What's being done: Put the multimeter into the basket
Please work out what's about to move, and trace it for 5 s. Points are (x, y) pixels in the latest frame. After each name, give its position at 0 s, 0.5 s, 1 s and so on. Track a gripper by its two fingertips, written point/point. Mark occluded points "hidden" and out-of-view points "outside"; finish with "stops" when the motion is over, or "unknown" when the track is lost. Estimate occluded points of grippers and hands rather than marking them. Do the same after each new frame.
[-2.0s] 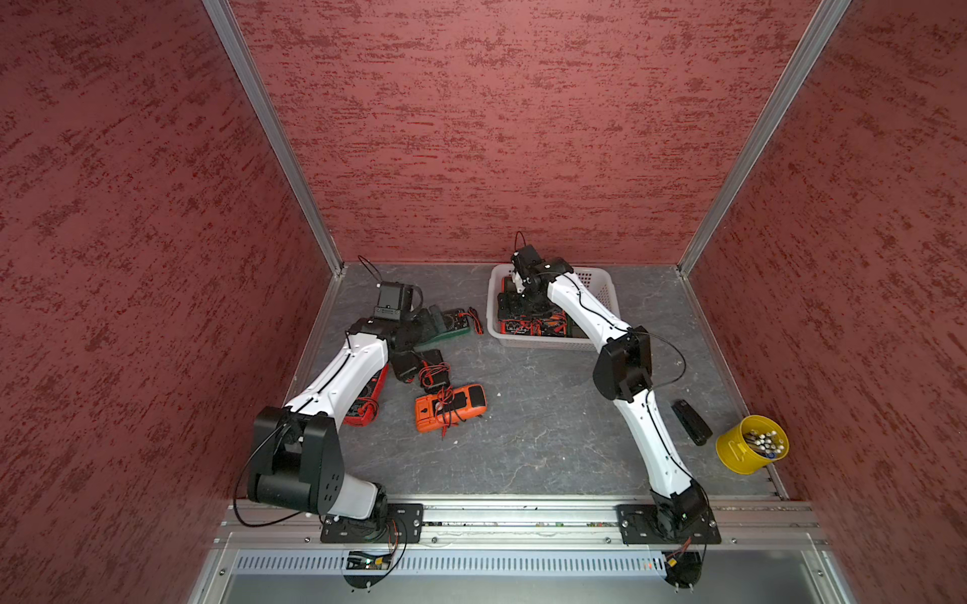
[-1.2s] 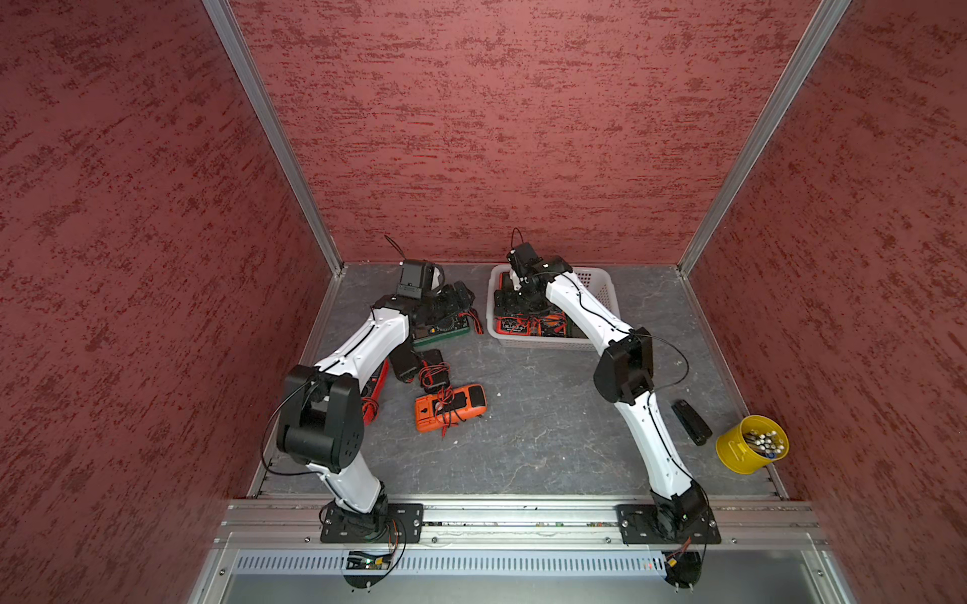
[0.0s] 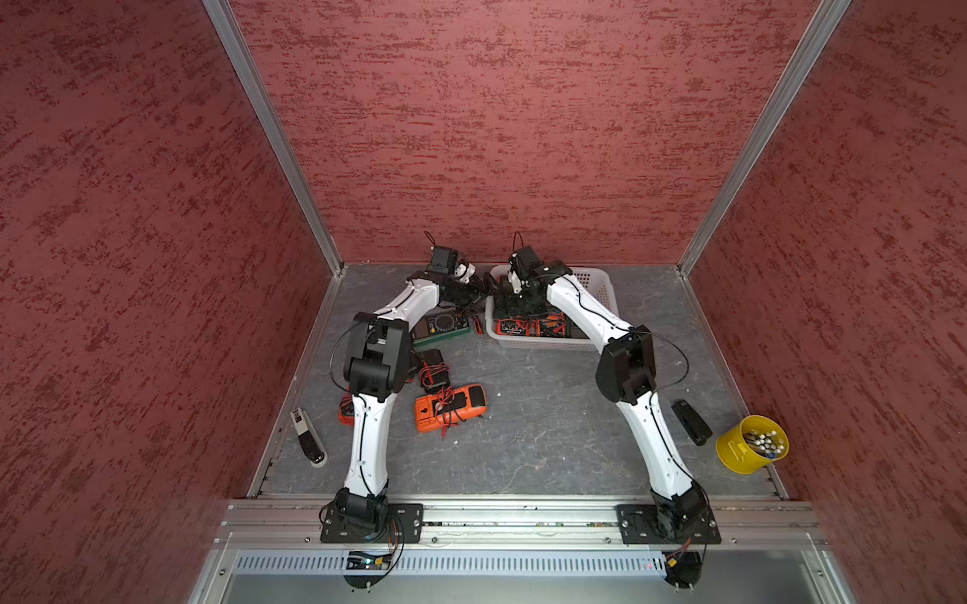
orange multimeter: (450, 406) (450, 406) (450, 406) (450, 406) (450, 406) (450, 406) (450, 406) (450, 406) (452, 410) (451, 410) (473, 400)
robot's left gripper: (485, 309)/(506, 291) (490, 311)/(506, 297) (489, 316)/(501, 306) (488, 318)/(502, 306) (454, 290)/(473, 272) (394, 343)/(417, 314) (383, 421)/(413, 390) (398, 454)/(429, 432) (418, 451)/(436, 438) (419, 448)/(436, 438) (423, 432)/(441, 421)
robot's right gripper: (495, 315)/(526, 315) (495, 316)/(526, 317) (495, 309)/(526, 312) (496, 288)/(528, 292) (475, 295)/(507, 290) (448, 368)/(473, 344) (446, 399)/(467, 375) (445, 404)/(466, 384) (451, 413)/(469, 400) (455, 416)/(465, 411) (476, 409)/(488, 401)

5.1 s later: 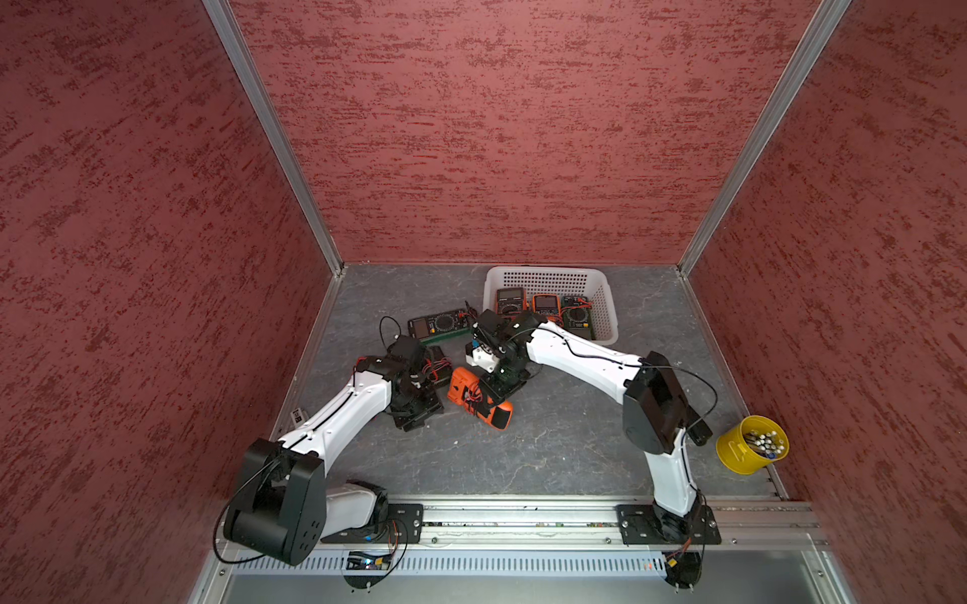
orange multimeter: (479, 397) (529, 391) (553, 394) (543, 403) (542, 403) (542, 403) (542, 403) (546, 395) (552, 353) (554, 309) (551, 309)
robot's left gripper: (424, 423)/(443, 412) (413, 400)/(433, 385) (400, 379)/(418, 363) (393, 369)/(410, 352) (392, 369)/(411, 350) (393, 368)/(412, 348) (393, 367)/(412, 348) (393, 366)/(412, 347) (388, 361)/(414, 334) (388, 353)/(414, 326) (390, 353)/(415, 327)
robot's right gripper: (488, 405)/(501, 395) (550, 396)/(564, 386) (561, 398)/(575, 389) (518, 413)/(549, 396) (521, 397)/(558, 388) (519, 396)/(553, 391) (522, 400)/(552, 394) (523, 399)/(554, 391) (535, 343)/(571, 341) (537, 289)/(570, 294) (540, 295)/(570, 301)

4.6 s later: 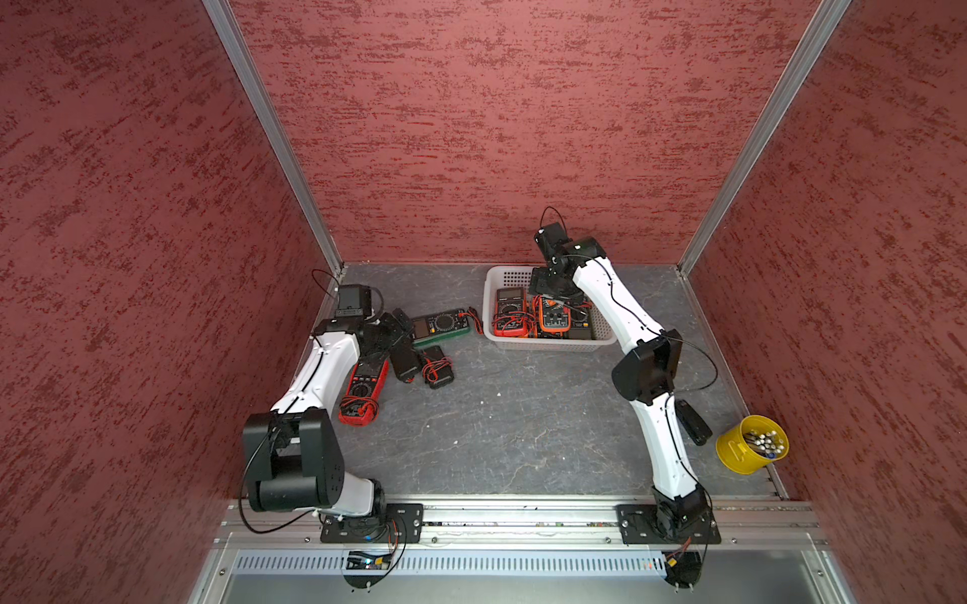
robot's left gripper: (389, 352)/(414, 326) (390, 353)/(415, 327) (393, 351)/(418, 325) (393, 350)/(418, 324) (392, 348)/(418, 323) (391, 348)/(417, 323) (389, 349)/(415, 323) (384, 360)/(408, 333) (333, 376)/(352, 343) (346, 392)/(364, 357) (351, 397)/(370, 363)
robot's right gripper: (539, 290)/(570, 296) (539, 298)/(569, 304) (531, 306)/(563, 313) (532, 303)/(564, 309) (532, 295)/(563, 301) (525, 297)/(548, 303) (519, 290)/(550, 297) (515, 275)/(549, 280) (514, 289)/(549, 292) stops

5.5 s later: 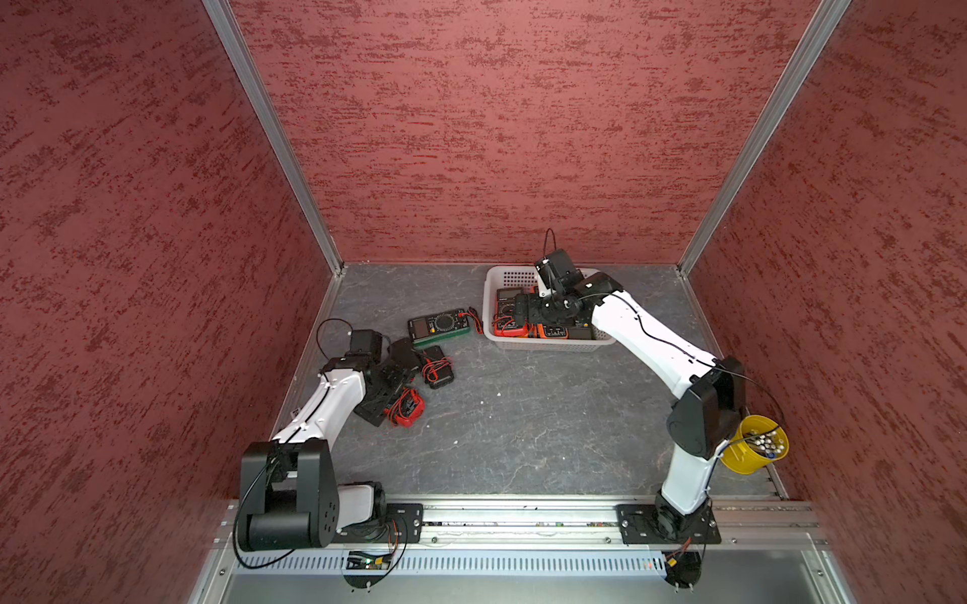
large red multimeter: (391, 397) (399, 396) (397, 396) (392, 389) (403, 363) (457, 348) (510, 334) (552, 321) (560, 311) (567, 302) (568, 293)
robot's left gripper: (386, 415)/(407, 382) (397, 414)/(417, 388) (390, 417)/(417, 387) (380, 414)/(403, 391) (393, 350)/(420, 330) (503, 293)/(531, 283) (544, 299)/(572, 290) (554, 303)/(582, 302) (559, 287)/(586, 288) stops
robot's right gripper: (512, 316)/(547, 317) (478, 342)/(510, 335) (482, 348)/(514, 340) (495, 335)/(529, 328) (564, 286)/(603, 293) (616, 311)/(654, 329) (619, 318)/(654, 337) (603, 265)/(624, 278) (584, 259)/(596, 270) (575, 261)/(585, 271) (572, 260)/(579, 266)

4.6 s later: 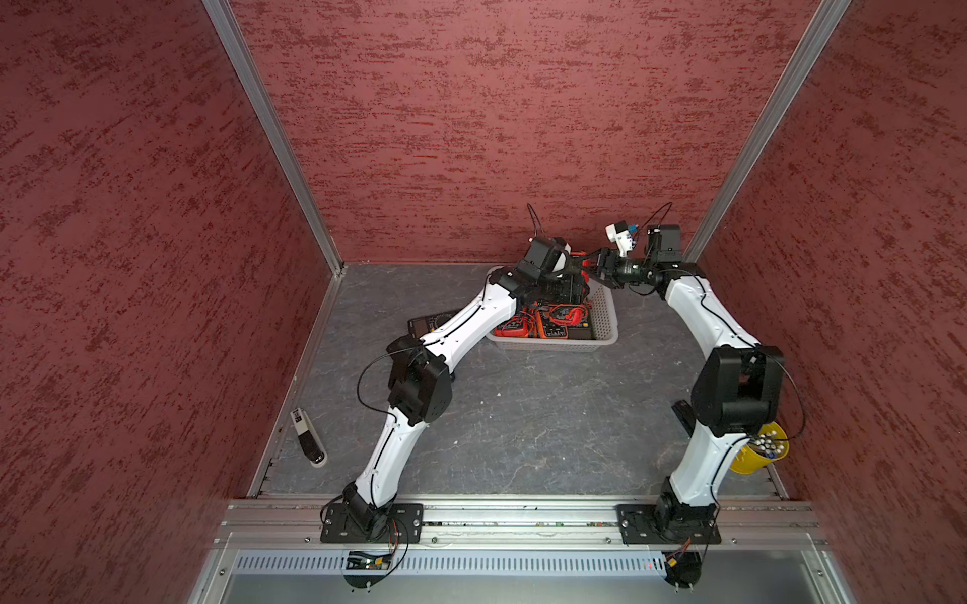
large red multimeter: (568, 300) (568, 291) (591, 281) (591, 294) (585, 304) stops
robot's left gripper: (561, 288)/(588, 289) (556, 284)/(588, 283) (532, 268)/(563, 261) (497, 277)/(527, 265) (492, 276)/(522, 262) (491, 277)/(521, 262) (492, 277)/(521, 262) (492, 279)/(521, 264) (492, 280)/(521, 265) (512, 272)/(542, 268) (533, 289)/(559, 288)
robot's right gripper: (574, 262)/(583, 271) (573, 260)/(580, 266) (596, 256)/(603, 261) (593, 271)/(602, 275) (585, 281)/(593, 285) (579, 286)/(593, 294) (584, 285)/(607, 292) (596, 281)/(609, 284) (594, 285)/(604, 288) stops

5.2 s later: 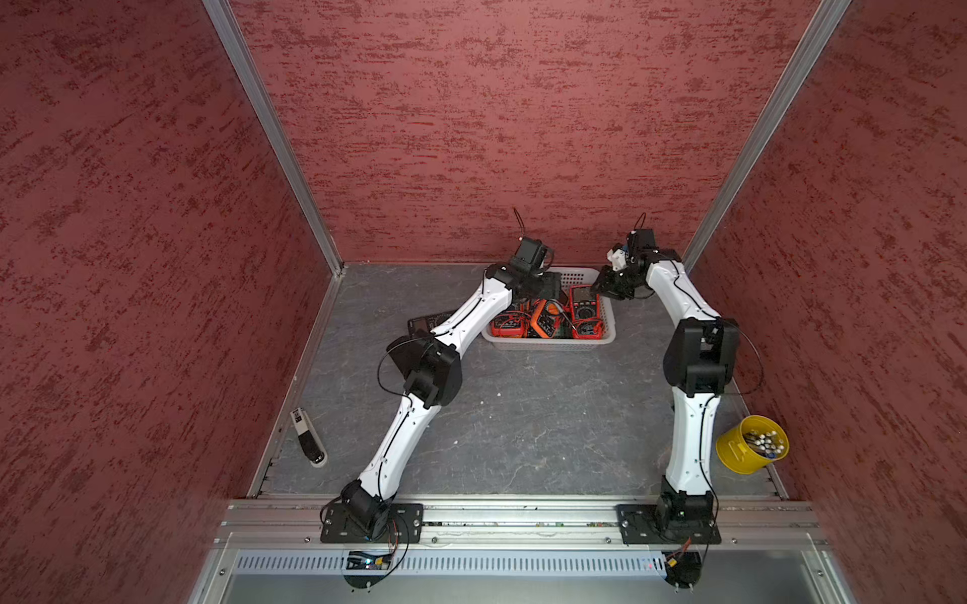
robot's left gripper: (534, 288)/(561, 287) (533, 294)/(553, 295) (523, 297)/(531, 296) (522, 299)/(528, 298) (521, 301)/(527, 300) (520, 301)/(526, 300) (517, 304)/(522, 304) (515, 305)/(521, 304) (509, 299)/(522, 296) (497, 299)/(511, 296) (491, 297)/(505, 293)
robot's right gripper: (590, 289)/(599, 293) (591, 291)/(600, 294) (589, 293)/(597, 296) (590, 285)/(599, 289) (562, 288)/(569, 289) (563, 292)/(569, 293) (548, 288)/(562, 293) (533, 279)/(545, 286) (540, 279)/(566, 290) (537, 281)/(565, 294) (531, 285)/(559, 297)

